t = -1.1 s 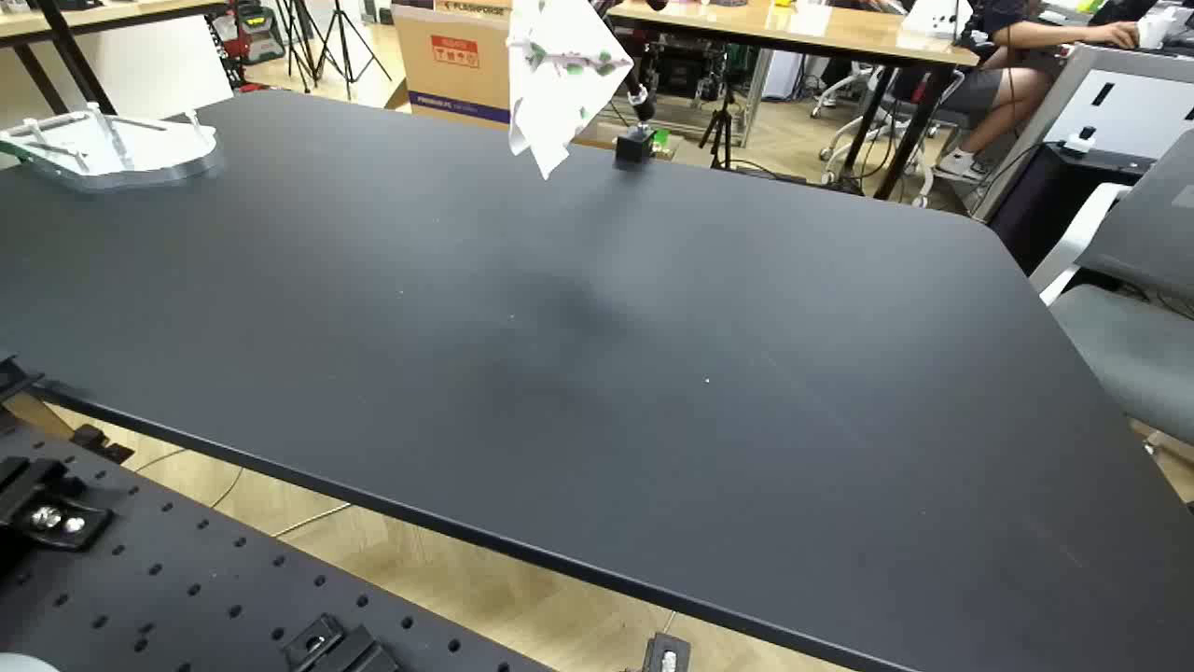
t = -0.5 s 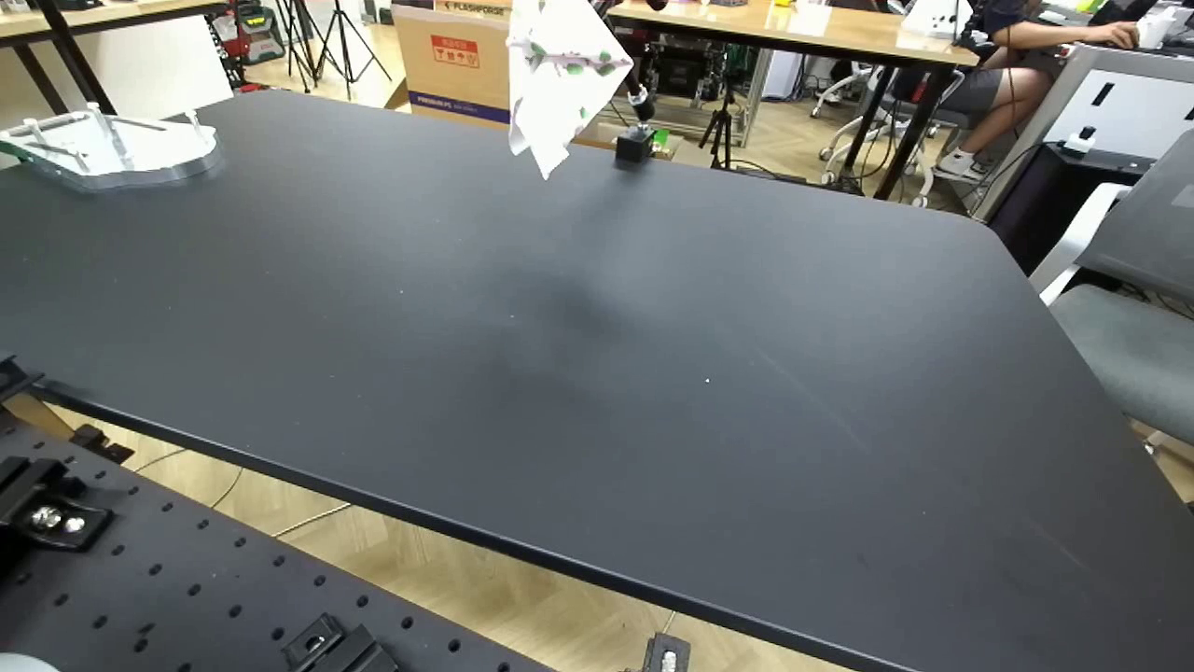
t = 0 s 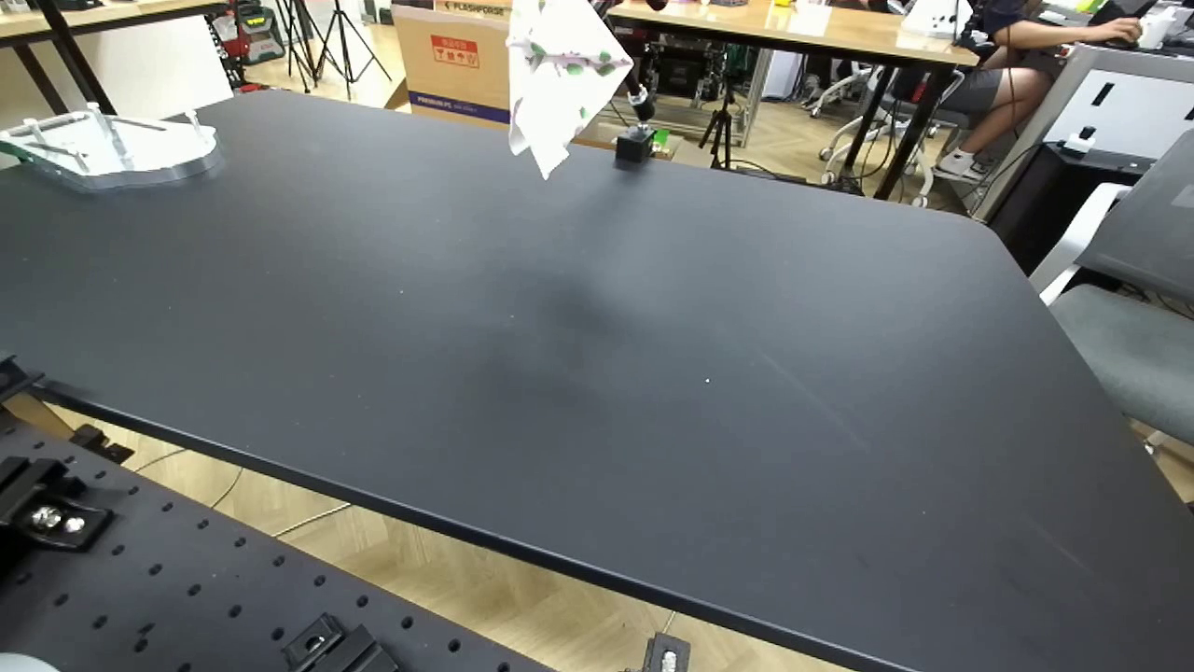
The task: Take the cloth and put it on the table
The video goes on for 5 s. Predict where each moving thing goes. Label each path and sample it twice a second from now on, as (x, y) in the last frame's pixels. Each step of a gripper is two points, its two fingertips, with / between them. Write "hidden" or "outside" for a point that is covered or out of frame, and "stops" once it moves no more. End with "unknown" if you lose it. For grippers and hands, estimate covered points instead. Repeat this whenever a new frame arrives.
white patterned cloth: (560, 73) (560, 73) (560, 73) (560, 73) (560, 73) (560, 73) (558, 72) (551, 68) (527, 79) (517, 114) (512, 158)
black robot gripper: outside outside outside outside outside outside outside outside (465, 15)/(474, 15) (478, 50)/(488, 51) (497, 97)/(506, 99)

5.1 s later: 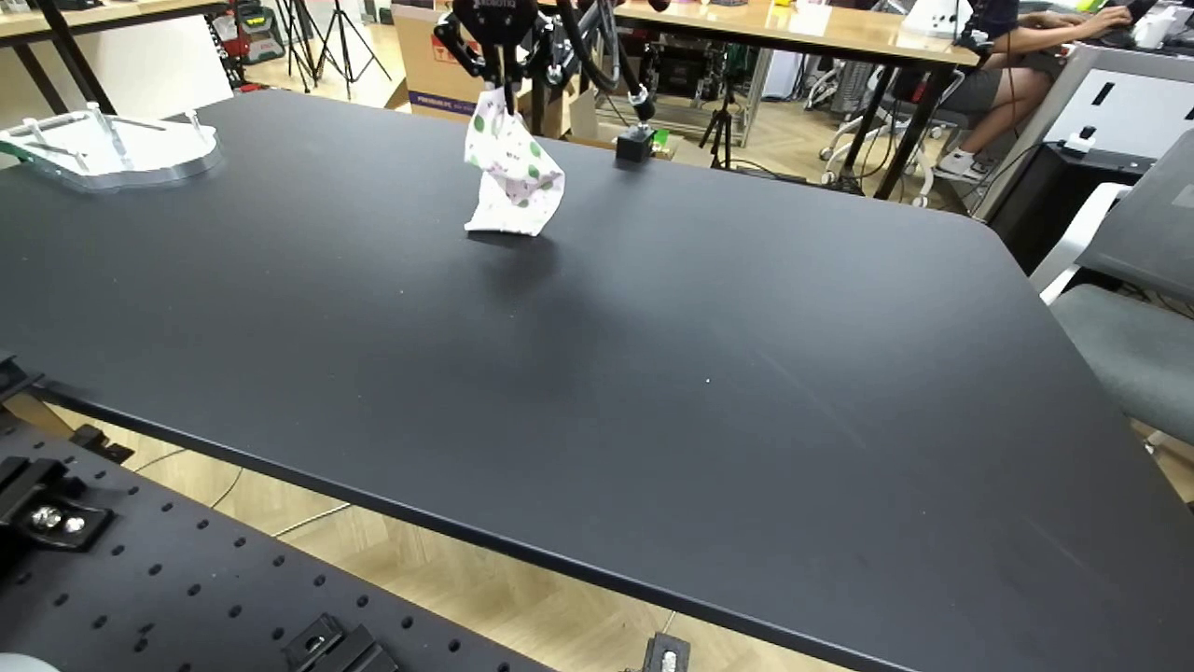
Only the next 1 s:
black robot gripper: (502, 110)/(511, 112) (491, 104)/(536, 106) (465, 95)/(554, 99)

